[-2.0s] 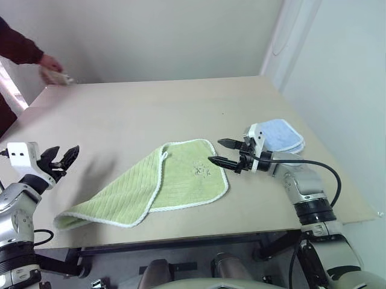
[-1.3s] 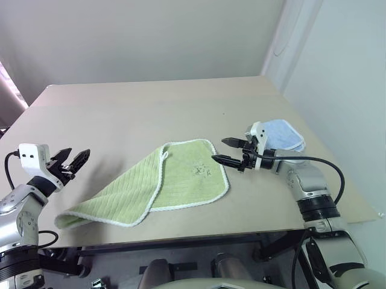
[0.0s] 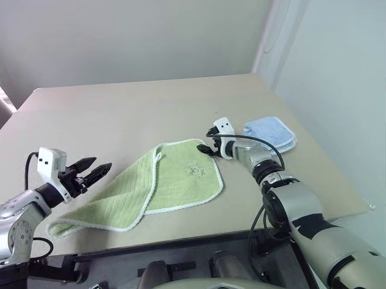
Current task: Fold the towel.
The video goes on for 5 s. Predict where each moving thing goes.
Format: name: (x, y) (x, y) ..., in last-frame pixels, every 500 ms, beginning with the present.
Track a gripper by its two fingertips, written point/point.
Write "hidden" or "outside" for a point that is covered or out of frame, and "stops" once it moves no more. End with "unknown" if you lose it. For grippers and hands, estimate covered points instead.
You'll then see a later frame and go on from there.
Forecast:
green towel: (148, 185) (147, 185) (147, 185) (147, 185) (148, 185) (176, 169) (179, 172) (179, 161) (178, 153) (177, 153) (175, 152)
left gripper: (96, 158)/(112, 163) (98, 155)/(113, 161) (98, 154)/(114, 159) (97, 156)/(113, 161) (98, 160)/(114, 165) (110, 163)/(124, 170) (143, 186)/(153, 203) (144, 191)/(154, 209) (145, 195)/(154, 213) (146, 196)/(156, 214) (148, 196)/(157, 214)
right gripper: (207, 133)/(196, 146) (201, 136)/(191, 149) (199, 135)/(191, 148) (201, 134)/(196, 144) (201, 139)/(202, 143) (229, 125)/(228, 129) (229, 135)/(228, 139) (220, 109)/(218, 111) (213, 93)/(211, 95) (211, 91)/(208, 93) (209, 90)/(206, 92)

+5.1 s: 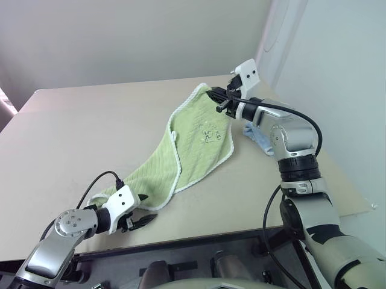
green towel: (175, 152) (179, 149) (177, 151) (177, 152) (178, 153) (171, 126) (163, 102) (160, 125) (162, 157) (162, 179) (162, 176)
left gripper: (148, 196)/(157, 214) (153, 191)/(162, 208) (155, 190)/(164, 205) (154, 188)/(160, 197) (148, 176)/(150, 177) (116, 120)/(118, 121) (87, 75)/(89, 76) (84, 117)/(86, 119) (83, 163)/(86, 165) (79, 192)/(81, 193) (87, 171)/(90, 173)
right gripper: (208, 90)/(206, 92) (207, 90)/(205, 92) (209, 92)/(206, 94) (210, 93)/(208, 95) (212, 95)/(209, 97) (226, 81)/(225, 84) (237, 68)/(236, 71) (236, 99)/(233, 101) (239, 141)/(236, 143) (242, 172)/(239, 175) (233, 157)/(230, 158)

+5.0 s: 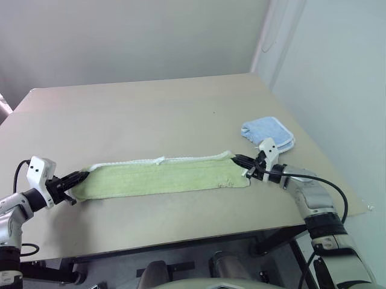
green towel: (162, 176) (163, 172) (164, 172) (164, 172) (164, 172) (164, 172) (165, 171) (168, 170) (179, 169) (181, 168) (167, 171)
left gripper: (87, 171)/(90, 173) (96, 169)/(98, 170) (87, 166)/(104, 170) (102, 160)/(120, 166) (123, 157)/(139, 166) (130, 155)/(145, 166) (130, 156)/(145, 166) (127, 156)/(143, 166) (124, 157)/(140, 167) (121, 157)/(137, 166) (116, 158)/(132, 167)
right gripper: (233, 157)/(230, 158) (230, 151)/(227, 152) (234, 149)/(227, 154) (232, 143)/(227, 152) (228, 145)/(229, 157) (231, 168)/(236, 181) (233, 164)/(239, 177) (234, 163)/(238, 170) (245, 158)/(247, 161) (231, 153)/(233, 155) (201, 168)/(200, 170)

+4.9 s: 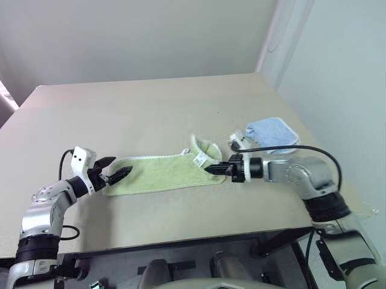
green towel: (168, 171) (163, 170) (162, 171) (162, 171) (162, 170) (162, 170) (162, 170) (162, 170) (162, 171) (159, 172) (156, 173)
left gripper: (116, 158)/(133, 166) (115, 160)/(131, 169) (115, 160)/(131, 169) (114, 160)/(131, 169) (114, 161)/(131, 169) (113, 161)/(131, 169) (113, 161)/(130, 169) (112, 162)/(130, 170) (111, 163)/(128, 171) (103, 165)/(120, 171) (94, 167)/(111, 170)
right gripper: (206, 168)/(204, 169) (184, 170)/(182, 172) (181, 168)/(174, 179) (179, 166)/(171, 181) (182, 166)/(175, 180) (178, 168)/(173, 179) (175, 169)/(172, 175) (170, 174)/(167, 182) (173, 143)/(169, 156) (172, 146)/(168, 160) (171, 148)/(166, 165)

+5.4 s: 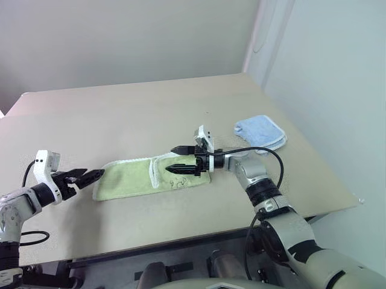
green towel: (153, 174) (154, 174) (154, 174) (154, 174) (155, 173) (156, 173) (156, 172) (157, 172) (158, 172) (159, 172) (142, 174)
left gripper: (87, 169)/(105, 170) (90, 181)/(101, 178) (104, 195)/(115, 186) (101, 196)/(112, 183) (98, 193)/(110, 178) (101, 192)/(112, 176) (105, 190)/(115, 176) (108, 191)/(119, 174) (111, 189)/(118, 179) (115, 188)/(118, 183) (94, 186)/(97, 183)
right gripper: (170, 151)/(165, 169) (174, 153)/(167, 170) (175, 154)/(167, 169) (175, 155)/(166, 169) (175, 155)/(166, 170) (176, 155)/(167, 170) (177, 155)/(168, 170) (178, 155)/(169, 170) (179, 156)/(170, 170) (181, 156)/(172, 170) (181, 157)/(173, 172)

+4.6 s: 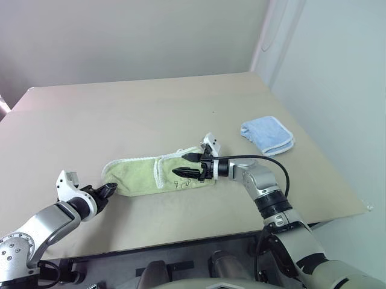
green towel: (159, 172) (138, 174) (126, 175) (135, 174) (146, 172) (150, 172) (154, 172) (155, 172) (155, 173) (155, 175) (157, 176)
left gripper: (115, 187)/(118, 184) (89, 186)/(91, 183) (80, 182)/(83, 179) (104, 173)/(107, 171) (130, 163)/(132, 162) (148, 170)/(150, 170) (166, 177)/(169, 178) (163, 167)/(172, 175) (148, 146)/(158, 161) (163, 159)/(168, 179) (168, 161)/(172, 182)
right gripper: (181, 157)/(172, 170) (181, 157)/(174, 173) (183, 159)/(176, 174) (187, 160)/(179, 175) (190, 161)/(181, 176) (191, 161)/(182, 175) (193, 161)/(183, 175) (195, 161)/(184, 175) (193, 161)/(183, 175) (191, 159)/(183, 173) (195, 160)/(186, 175)

